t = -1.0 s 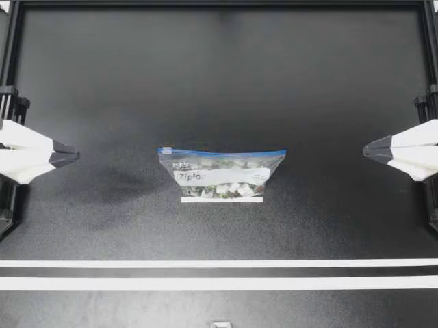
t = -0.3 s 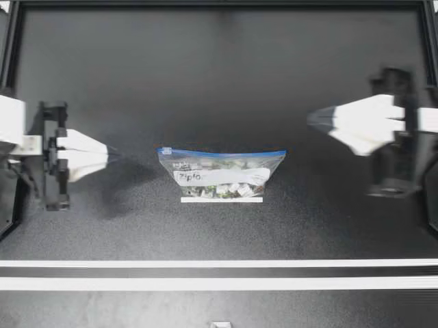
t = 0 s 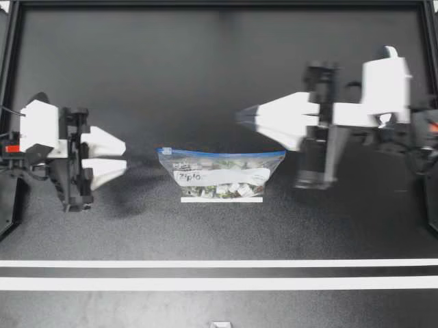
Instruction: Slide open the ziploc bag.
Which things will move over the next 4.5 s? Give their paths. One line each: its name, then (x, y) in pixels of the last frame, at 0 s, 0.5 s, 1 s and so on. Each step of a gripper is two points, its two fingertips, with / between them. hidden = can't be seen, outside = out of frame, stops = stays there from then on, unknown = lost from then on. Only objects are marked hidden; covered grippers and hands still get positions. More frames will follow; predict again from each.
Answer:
left gripper: (140, 152)/(141, 164) (155, 144)/(159, 168) (164, 150)/(167, 159) (166, 154)/(167, 159) (166, 155)/(167, 159) (165, 156)/(165, 159) (166, 157)/(166, 161) (166, 158)/(166, 161) (166, 157)/(166, 161) (164, 146)/(165, 162)
right gripper: (236, 115)/(236, 120) (167, 119)/(164, 144) (163, 133)/(159, 154) (164, 142)/(162, 158) (168, 150)/(168, 156) (198, 150)/(198, 155) (234, 150)/(234, 155) (266, 152)/(266, 157) (274, 151)/(274, 156) (272, 146)/(273, 161)

